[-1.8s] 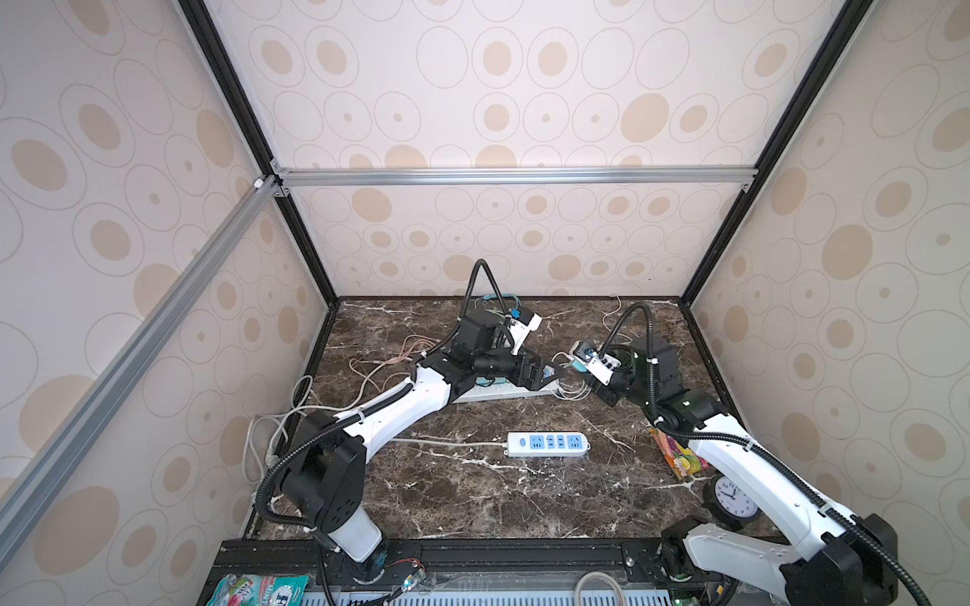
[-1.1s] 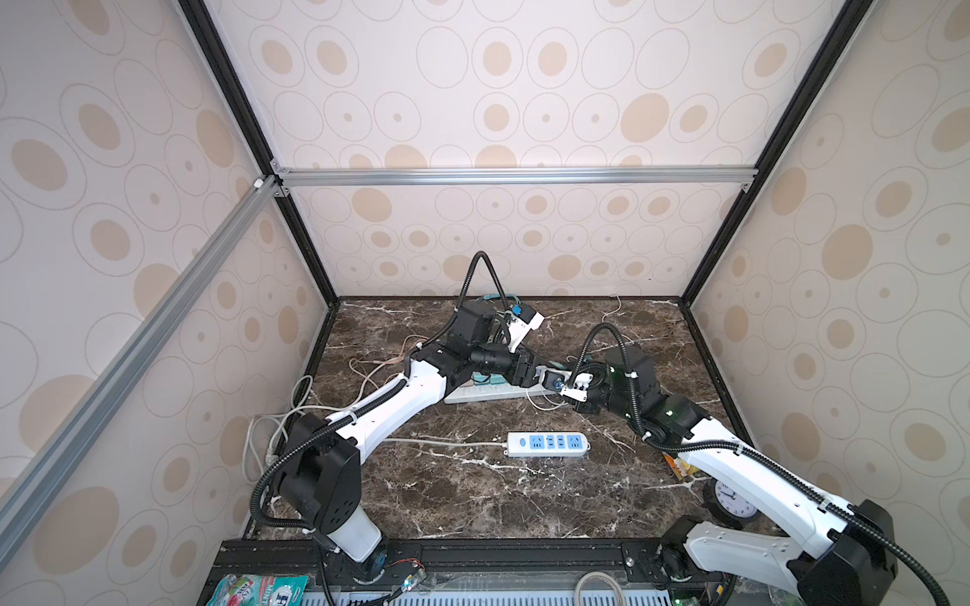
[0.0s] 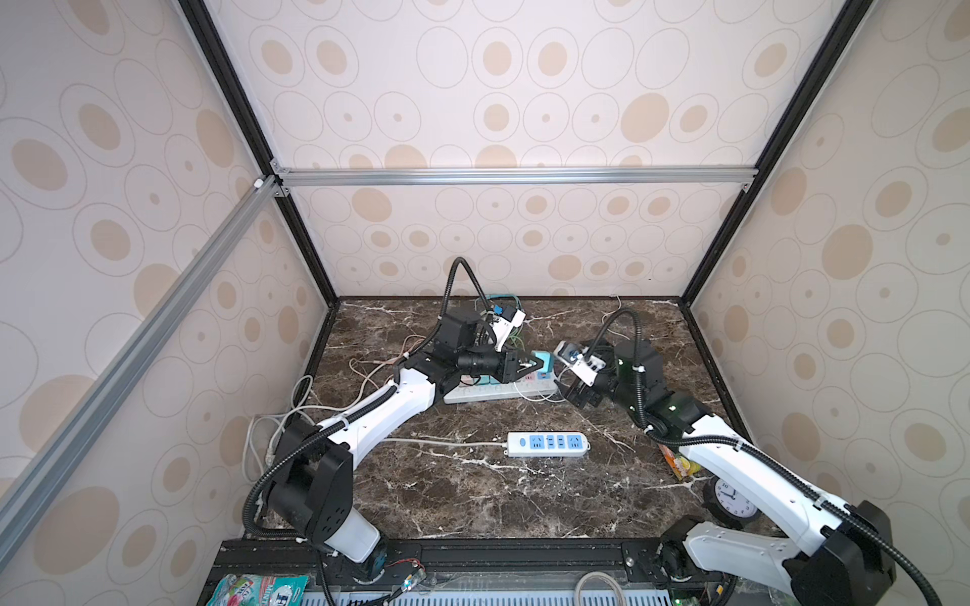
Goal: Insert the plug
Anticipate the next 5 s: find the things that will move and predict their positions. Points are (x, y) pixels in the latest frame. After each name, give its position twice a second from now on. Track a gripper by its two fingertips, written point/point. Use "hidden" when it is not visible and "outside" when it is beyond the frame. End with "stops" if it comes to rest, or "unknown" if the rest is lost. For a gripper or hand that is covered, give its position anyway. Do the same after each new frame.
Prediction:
teal charger plug with white cable: (541, 361) (538, 355) (538, 355) (546, 340) (544, 328) (497, 316) (417, 284) (403, 297) (389, 309) (416, 335) (499, 395)
robot's left gripper: (537, 361)/(542, 364) (534, 353)/(540, 356) (534, 354)/(539, 357) (535, 352)/(540, 355) (543, 330)/(548, 333) (485, 310)/(493, 313) (407, 278)/(417, 277) (364, 270)/(376, 267) (359, 315)/(370, 313) (413, 337)/(423, 338) (493, 400)/(498, 408)
robot's right gripper: (555, 380)/(579, 344) (579, 380)/(609, 386) (571, 376)/(587, 384) (598, 343)/(598, 343) (639, 277)/(639, 277) (555, 320)/(555, 320) (470, 380)/(470, 380) (416, 428)/(418, 423) (436, 427)/(450, 402) (485, 393)/(513, 366) (542, 377)/(576, 359)

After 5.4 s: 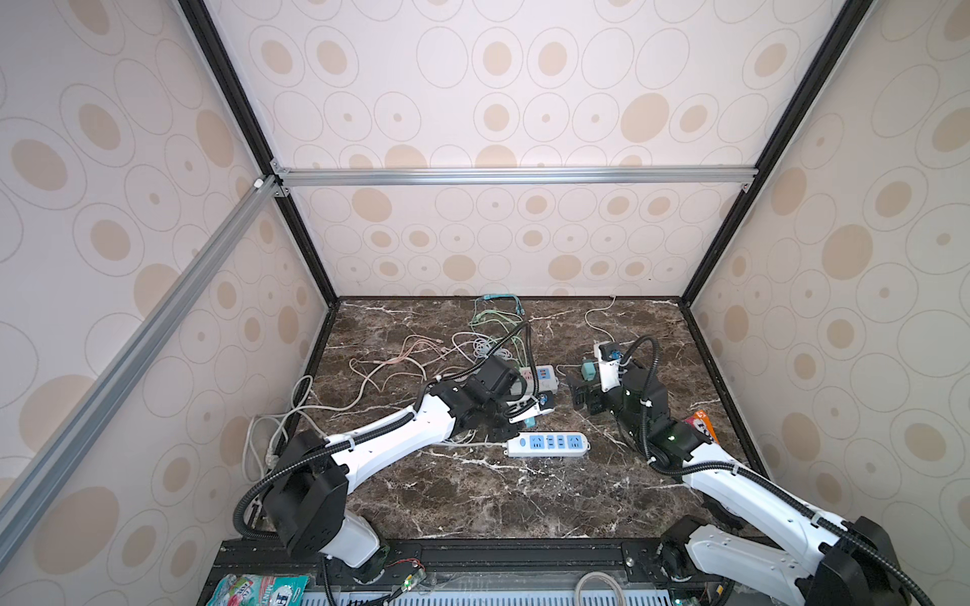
teal charger plug with white cable: (529, 421) hidden hidden hidden hidden hidden hidden hidden hidden (537, 439) (537, 439)
robot's left gripper: (523, 417)/(524, 427) (536, 437)/(536, 447) (544, 439)/(543, 449) (538, 438)/(537, 448) (538, 435)/(537, 445) (539, 435)/(538, 444) (536, 434)/(535, 443) (538, 435)/(537, 444) (539, 432)/(538, 445) (553, 385)/(554, 426) (533, 358)/(556, 392)
robot's right gripper: (568, 376)/(605, 363) (587, 387)/(624, 379) (590, 389)/(628, 383) (591, 390)/(629, 383) (591, 391)/(629, 385) (592, 391)/(630, 385) (592, 391)/(630, 386) (592, 391)/(630, 386) (592, 391)/(630, 387) (596, 380)/(632, 385) (581, 373)/(604, 378)

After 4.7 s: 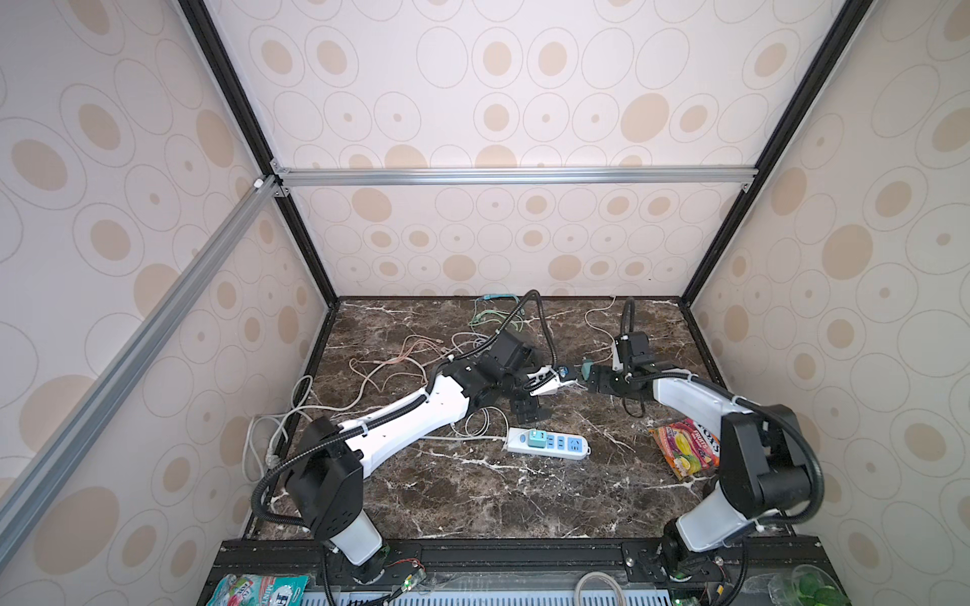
teal charger plug with white cable: (588, 370) (588, 370) (588, 370) (581, 362) (566, 371) (560, 363) (555, 366) (552, 368) (549, 354) (536, 320) (528, 303)
robot's left gripper: (546, 371)/(554, 413) (528, 349)/(555, 380) (513, 337)/(545, 361) (536, 350)/(557, 378) (548, 355)/(558, 378) (552, 350)/(557, 369) (555, 358)/(557, 369) (555, 361)/(555, 368) (549, 347)/(552, 352) (528, 303)/(532, 302) (517, 288)/(521, 286)
robot's right gripper: (591, 379)/(623, 385) (581, 370)/(599, 373) (586, 374)/(594, 375) (575, 367)/(581, 361) (561, 382)/(564, 374) (552, 377)/(554, 368) (546, 381)/(548, 372) (544, 384)/(544, 375) (544, 384)/(550, 360) (557, 335)/(575, 336) (537, 342)/(553, 338)

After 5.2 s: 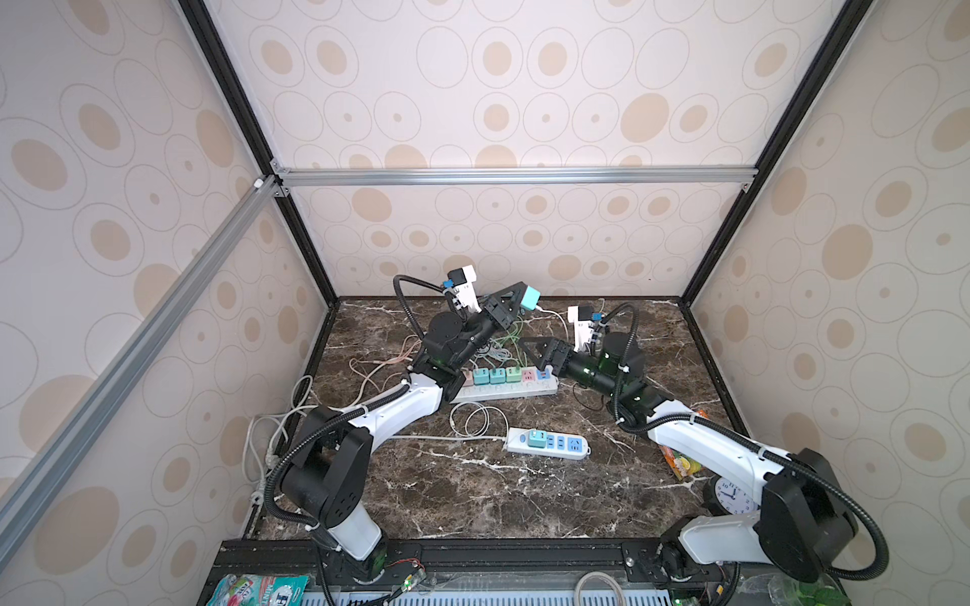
teal charger plug with white cable: (529, 297) (523, 303) (514, 308) (514, 308) (515, 309) (517, 310) (512, 308) (504, 295) (500, 303) stops
robot's left gripper: (518, 287)/(522, 285) (513, 294)/(516, 292) (505, 297)/(507, 295) (506, 297)/(508, 294) (508, 298)/(509, 295) (510, 300)/(511, 298) (506, 302)/(507, 299) (488, 281)/(492, 279) (488, 291)/(493, 289) (483, 302)/(489, 300) (488, 301)/(492, 299)
robot's right gripper: (521, 344)/(536, 346) (532, 322)/(541, 331) (527, 319)/(532, 319) (517, 310)/(520, 311) (515, 314)/(515, 313) (514, 315)/(515, 314) (512, 319)/(516, 318) (504, 340)/(511, 338) (505, 322)/(512, 324) (506, 312)/(512, 315) (494, 321)/(497, 322)

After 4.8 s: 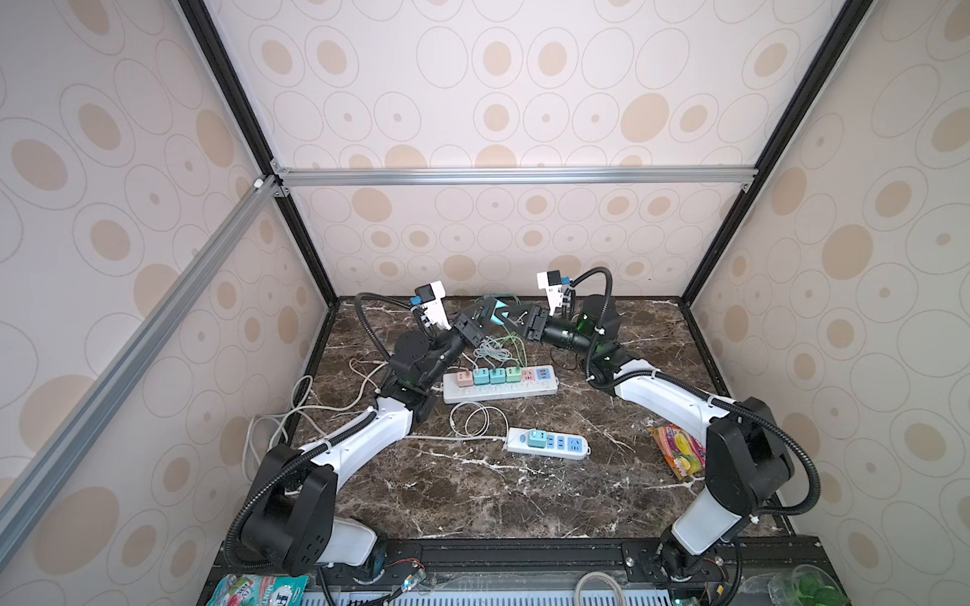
teal charger plug with white cable: (499, 311) (498, 310) (498, 313) (513, 338) (544, 388) (558, 432) (568, 442) (574, 441) (574, 442) (574, 442) hidden
robot's left gripper: (488, 302)/(493, 300) (488, 303)/(491, 301) (487, 301)/(489, 300) (457, 317)/(478, 311) (404, 340)/(440, 330) (392, 356)/(429, 343) stops
robot's right gripper: (496, 316)/(500, 318) (495, 320)/(496, 320) (497, 318)/(497, 318) (510, 334)/(513, 332) (546, 388)/(550, 382) (559, 442)/(561, 434) (569, 446)/(569, 437) stops

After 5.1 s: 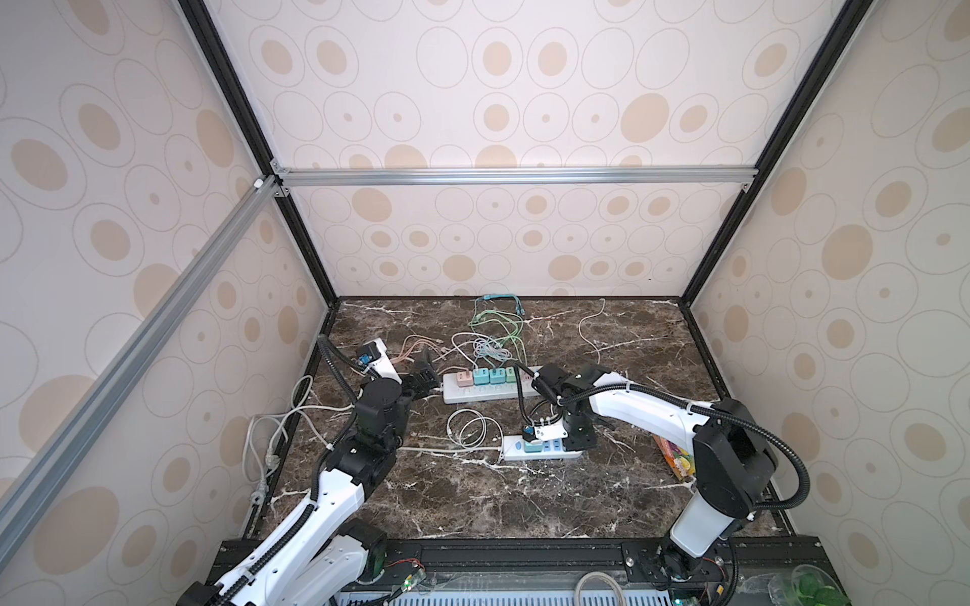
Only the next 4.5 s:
robot's left gripper: (388, 363)/(426, 350) (386, 363)/(424, 350) (386, 363)/(424, 350) (369, 363)/(410, 347) (335, 391)/(374, 370) (341, 399)/(379, 384) (357, 391)/(396, 384) stops
robot's right gripper: (572, 445)/(570, 437) (569, 465)/(563, 426) (588, 471)/(585, 431) (595, 409)/(611, 372) (653, 365)/(696, 367) (639, 380)/(677, 385) (619, 381)/(655, 378) (615, 386)/(651, 385) (615, 377)/(652, 376) (611, 379)/(646, 376)

